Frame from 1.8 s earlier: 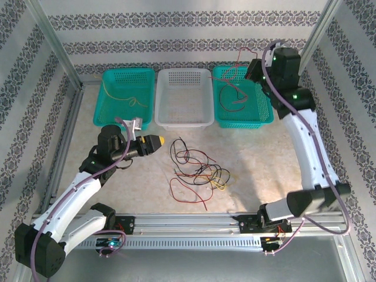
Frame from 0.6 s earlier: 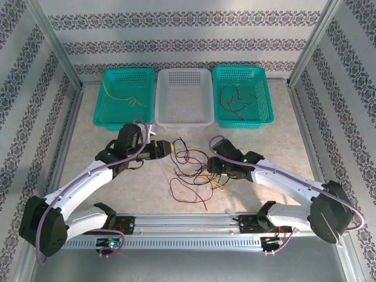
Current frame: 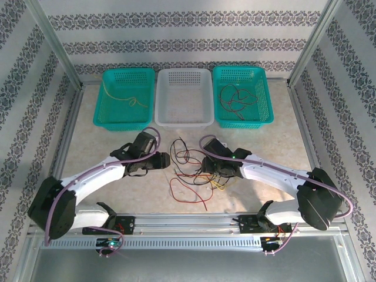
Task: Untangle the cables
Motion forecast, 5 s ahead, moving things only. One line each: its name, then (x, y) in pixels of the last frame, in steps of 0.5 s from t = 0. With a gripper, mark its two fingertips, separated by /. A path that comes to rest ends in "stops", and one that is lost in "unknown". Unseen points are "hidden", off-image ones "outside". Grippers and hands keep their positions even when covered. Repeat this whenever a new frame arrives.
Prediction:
black cable: (184, 157) (184, 157) (184, 157) (184, 156) (185, 152) (189, 142) (187, 132) (189, 126) (190, 122) (185, 98) (183, 77)
black cable: (197, 172) (197, 170) (197, 170) (196, 169) (191, 163) (185, 163) (185, 159) (184, 156) (187, 153) stops
red cable: (194, 163) (194, 163) (194, 163) (194, 164) (192, 165) (186, 165) (184, 166) (183, 166) (180, 168) stops
robot's left gripper: (160, 162)/(169, 161) (170, 159)/(179, 158) (178, 161)/(186, 158) (182, 159)/(189, 155) (185, 146)/(185, 146) (185, 133)/(185, 133) (184, 125)/(184, 125) (185, 119)/(185, 119) (182, 114)/(182, 114) (177, 97)/(177, 97) (174, 64)/(174, 64)
robot's right gripper: (206, 166)/(216, 167) (211, 159)/(220, 161) (210, 160)/(219, 161) (211, 161)/(220, 163) (210, 153)/(220, 154) (204, 143)/(218, 143) (197, 140)/(209, 140) (190, 142)/(203, 142) (197, 149)/(200, 149) (205, 153)/(213, 154) (212, 154)/(222, 156)

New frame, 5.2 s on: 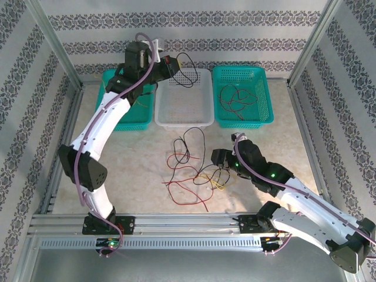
black cable: (185, 72) (186, 88) (186, 104) (186, 107) stops
black cable: (189, 151) (189, 151) (189, 151) (189, 151) (189, 151) (186, 150) (197, 145) (193, 143) (194, 143) (194, 142) (192, 140)
robot's left gripper: (178, 64)/(178, 64) (173, 92)/(182, 89) (166, 144)/(172, 144) (155, 143)/(165, 142) (152, 144)/(162, 144) (153, 143)/(165, 143) (167, 127)/(177, 131) (179, 126)/(186, 132) (182, 124)/(182, 125) (173, 124)/(182, 133) (179, 118)/(184, 126)
robot's right gripper: (213, 153)/(224, 155) (220, 149)/(231, 151) (217, 149)/(228, 151) (203, 152)/(214, 152) (200, 147)/(205, 147) (201, 142)/(201, 142) (207, 135)/(207, 135) (204, 129)/(204, 129) stops

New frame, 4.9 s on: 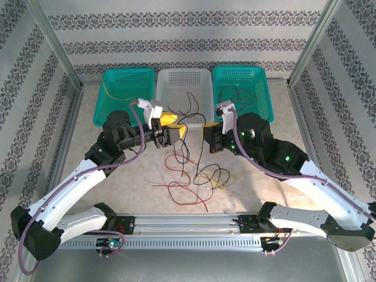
black cable: (192, 140) (190, 142) (189, 112) (183, 79) (178, 102) stops
red cable: (190, 194) (190, 194) (190, 194) (190, 194) (190, 194) (188, 192) (187, 191) (185, 189) (188, 153) (191, 132) (189, 136)
robot's left gripper: (177, 118)/(185, 127) (184, 119)/(184, 119) (180, 94)/(180, 94) (172, 61)/(172, 61) (161, 85)/(174, 84) (150, 124)/(162, 125) (152, 143)/(160, 143) (151, 144)/(160, 144) (167, 134)/(175, 138) (185, 140)/(190, 145) (194, 145)/(194, 145)
robot's right gripper: (202, 128)/(202, 128) (200, 128)/(203, 127) (218, 123)/(232, 122) (225, 131)/(239, 130) (223, 134)/(236, 134) (215, 169)/(225, 168) (208, 184)/(215, 184) (202, 170)/(202, 170) (193, 128)/(193, 128) (200, 113)/(200, 113) (203, 113)/(206, 113)

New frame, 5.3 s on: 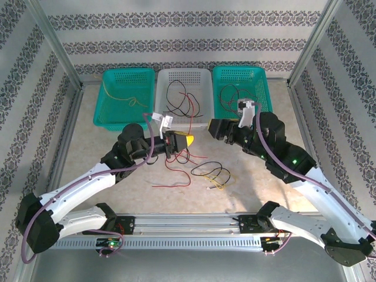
red cable: (186, 131) (181, 122) (178, 115) (177, 116) (173, 115) (170, 115) (168, 114) (169, 118) (183, 120) (196, 118) (204, 111)
robot's left gripper: (193, 137)/(193, 137) (190, 117)/(190, 117) (190, 115)/(190, 115) (190, 116)/(190, 116) (191, 118)/(191, 118) (178, 105)/(178, 105) (177, 103)/(176, 103) (177, 104)/(176, 104) (179, 115)/(178, 115) (197, 133)/(197, 133) (195, 134)/(199, 137)
robot's right gripper: (209, 121)/(221, 121) (195, 140)/(206, 140) (184, 128)/(195, 131) (172, 131)/(180, 137) (168, 131)/(175, 137) (180, 134)/(189, 138) (170, 135)/(180, 133) (173, 132)/(173, 132) (190, 115)/(190, 115) (197, 106)/(197, 106) (207, 87)/(207, 87)

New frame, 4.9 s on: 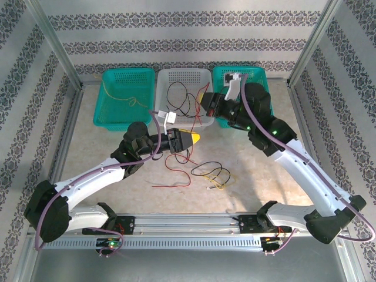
red cable: (195, 120) (240, 75) (232, 97) stops
black cable: (212, 173) (212, 173) (212, 173) (212, 173) (212, 173) (212, 173) (209, 166) (205, 159) (201, 151) (192, 155) (183, 147)
robot's left gripper: (196, 134)/(199, 136) (170, 130)/(182, 134) (153, 136)/(170, 138) (150, 135)/(169, 138) (157, 138)/(174, 138) (146, 144)/(159, 138) (146, 144)/(157, 137) (152, 142)/(162, 136) (177, 140)/(182, 134) (186, 136)/(188, 130) (186, 129)/(186, 129)
robot's right gripper: (201, 96)/(201, 96) (241, 57)/(241, 57) (235, 70)/(242, 73) (225, 104)/(237, 106) (205, 168)/(217, 165) (188, 171)/(197, 167) (191, 173)/(198, 170) (195, 163)/(195, 162) (192, 143)/(193, 143) (182, 146)/(182, 146) (178, 151)/(179, 151)

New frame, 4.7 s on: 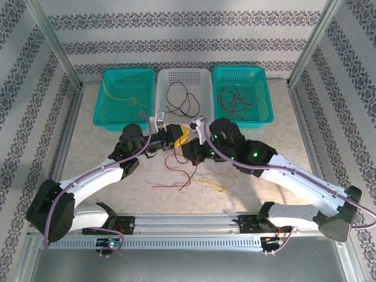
black cable: (189, 157) (181, 142) (179, 130) (177, 115) (179, 111) (183, 113) (186, 115) stops
robot's left gripper: (187, 135)/(189, 131) (182, 126)/(182, 126) (177, 119)/(177, 119) (176, 109)/(176, 109) (179, 70)/(179, 70) (178, 74)/(192, 74) (155, 99)/(168, 99) (137, 136)/(148, 135) (136, 138)/(147, 136) stops
robot's right gripper: (180, 148)/(180, 148) (176, 148)/(177, 148) (175, 152)/(176, 152) (177, 152)/(181, 151) (205, 147)/(214, 147) (210, 151)/(220, 151) (196, 153)/(206, 152) (173, 152)/(180, 151) (174, 153)/(179, 152) (172, 151)/(177, 150) (172, 148)/(178, 147)

